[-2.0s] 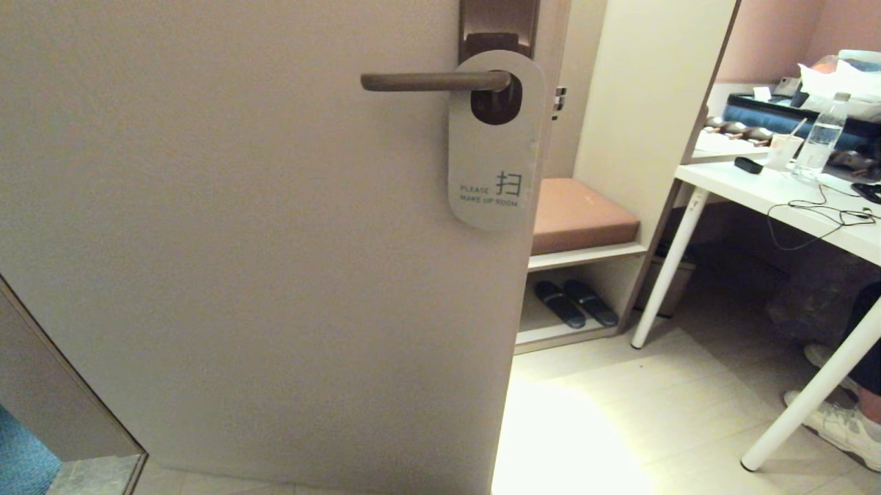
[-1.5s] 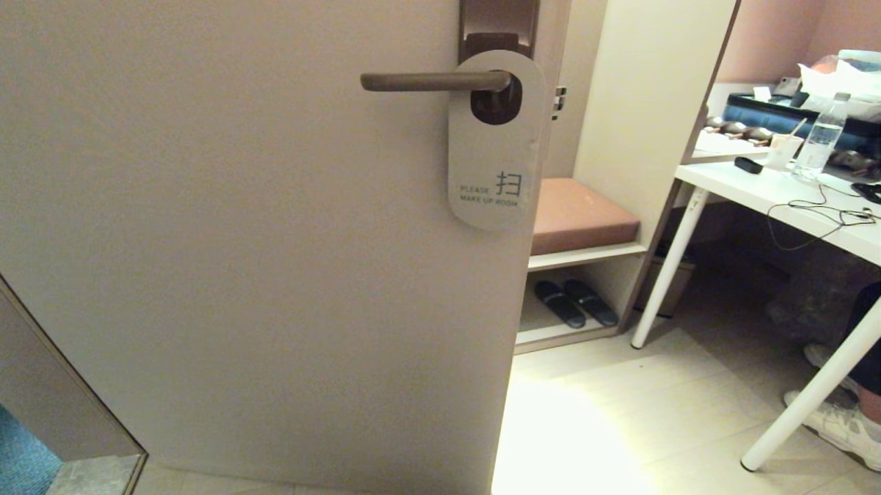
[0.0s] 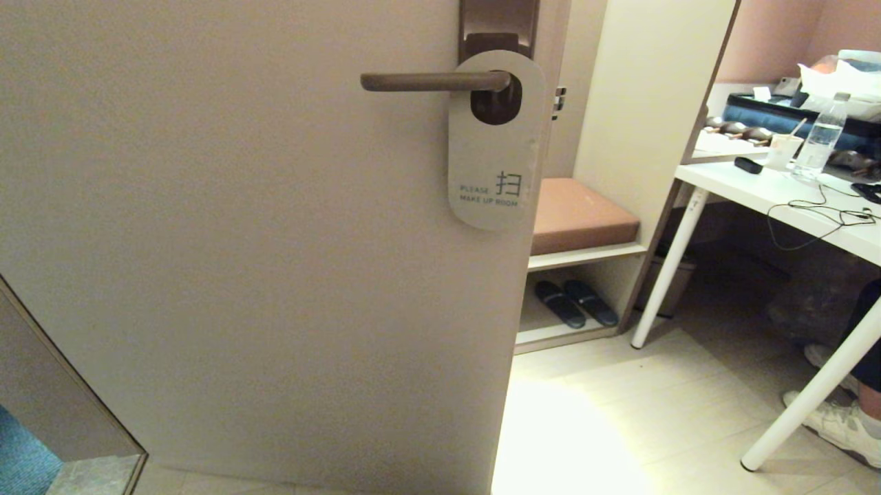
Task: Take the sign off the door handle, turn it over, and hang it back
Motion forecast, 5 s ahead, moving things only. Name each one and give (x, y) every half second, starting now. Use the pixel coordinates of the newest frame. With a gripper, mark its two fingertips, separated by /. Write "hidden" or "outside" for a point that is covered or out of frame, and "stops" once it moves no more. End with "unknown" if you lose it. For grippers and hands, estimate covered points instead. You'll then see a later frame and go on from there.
robot's right gripper: outside outside outside outside outside outside (791, 153)/(791, 153) (715, 144)/(715, 144) (668, 180)/(668, 179) (612, 207)/(612, 206) (569, 199)/(569, 198)

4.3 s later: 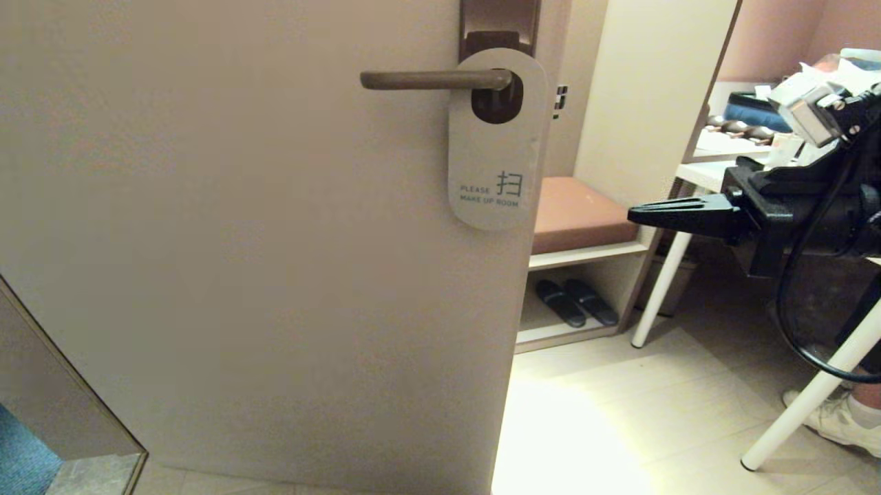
robot's right gripper: (630, 209)/(630, 208) (580, 197)/(580, 196) (554, 201)/(554, 200) (549, 201)/(550, 198) (550, 216)/(558, 184) (564, 228)/(572, 182) (559, 226)/(568, 174) (531, 218)/(543, 166) (510, 215)/(524, 166) (483, 203)/(503, 160) (465, 198)/(490, 160)

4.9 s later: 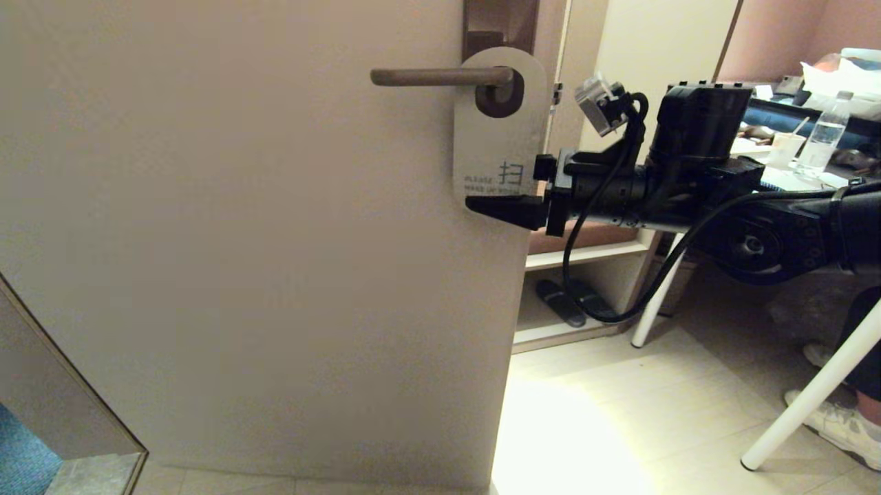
robot's right gripper: (466, 197)/(491, 159) (463, 205)/(487, 168) (462, 211)/(483, 174) (464, 205)/(483, 169) (471, 203)/(487, 169) (464, 200)/(479, 167) (453, 208)/(467, 173) (450, 209)/(464, 174) (452, 205)/(464, 173) (460, 187)/(461, 184) (462, 190)/(463, 187)

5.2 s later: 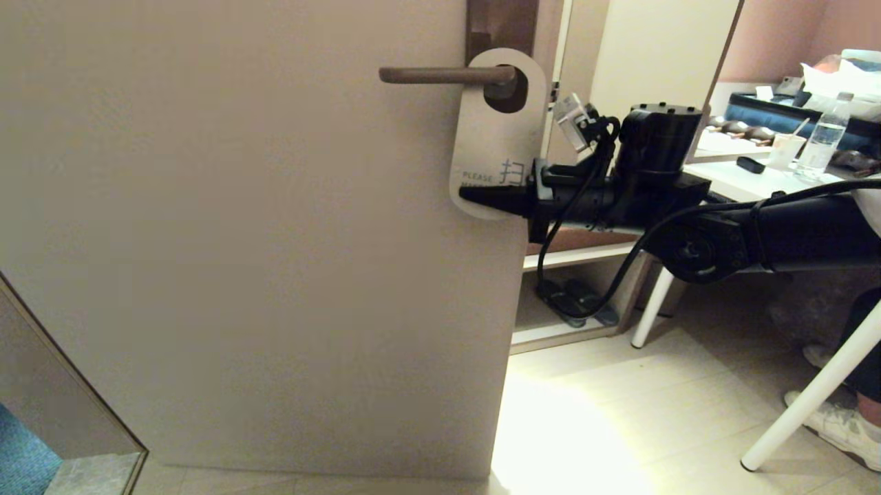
white door hanger sign: (497, 136) (500, 135) (503, 134) (503, 137) (503, 141) (503, 136) (497, 132) (483, 134) (470, 135) (459, 137) (450, 137)
robot's right gripper: (463, 194)/(464, 191) (468, 191)/(469, 188) (472, 187)/(473, 184) (478, 188)/(479, 185) (487, 196)/(488, 195) (491, 192)/(492, 191) (483, 191)/(484, 190) (473, 188)/(474, 187) (461, 188)/(462, 186) (444, 196)/(445, 195) (443, 196)/(445, 195)

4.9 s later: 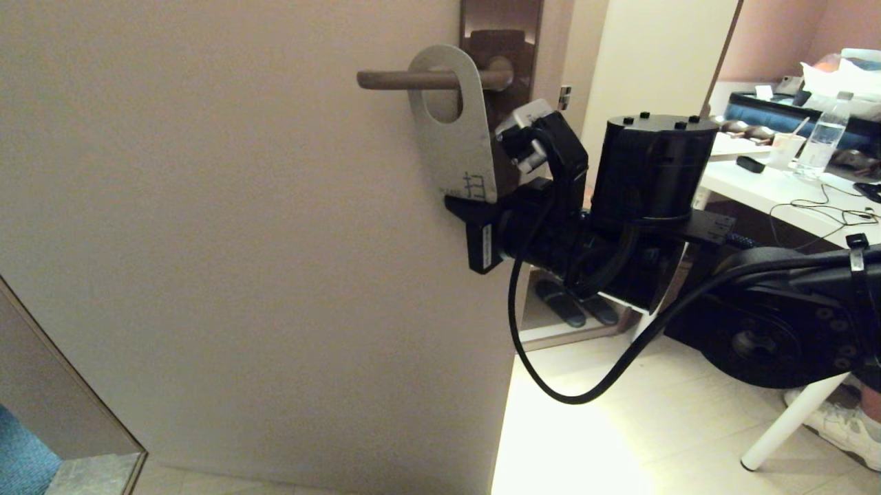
white door hanger sign: (454, 139) (439, 131) (427, 126) (418, 120) (390, 110) (374, 119) (361, 130) (340, 136) (334, 142) (374, 155) (470, 173)
robot's right gripper: (445, 196)/(447, 195) (432, 186)/(434, 186) (419, 177)/(421, 177) (410, 176)/(413, 175) (380, 170)/(383, 169) (370, 173)/(372, 173) (358, 182)/(361, 181) (338, 189)/(341, 188) (329, 207)/(331, 206) (350, 244)/(353, 242) (441, 314)/(443, 311)

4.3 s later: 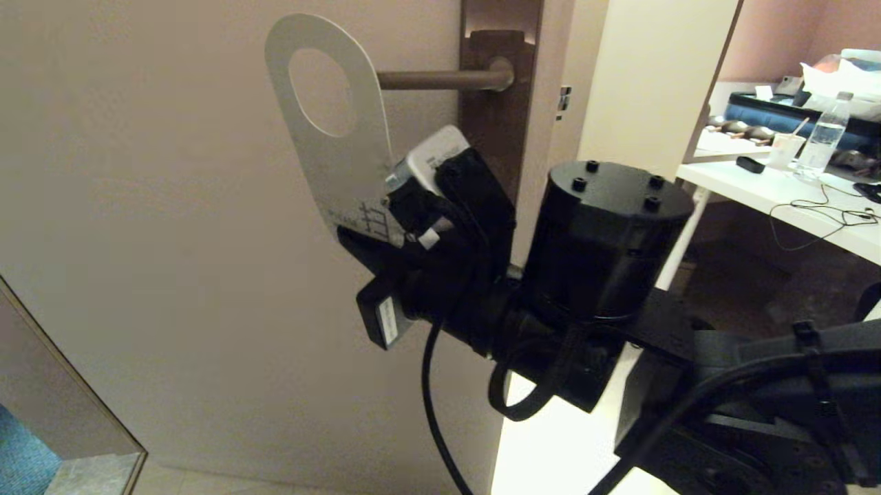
white door hanger sign: (341, 148) (438, 167) (534, 186) (623, 200) (685, 196) (729, 198) (740, 209) (781, 207) (791, 206) (732, 241) (650, 290)
robot's left gripper: outside outside outside outside outside outside outside (28, 488)/(28, 490) (27, 415)/(27, 418) (61, 419)/(61, 423) (108, 420)/(106, 424)
robot's right gripper: (337, 227)/(339, 225) (403, 285)/(406, 282) (490, 327)/(491, 324) (533, 339)/(535, 335) (606, 356)/(606, 352) (611, 332)/(612, 329) (622, 363)/(622, 358) (669, 458)/(665, 449) (682, 447)/(675, 437) outside outside

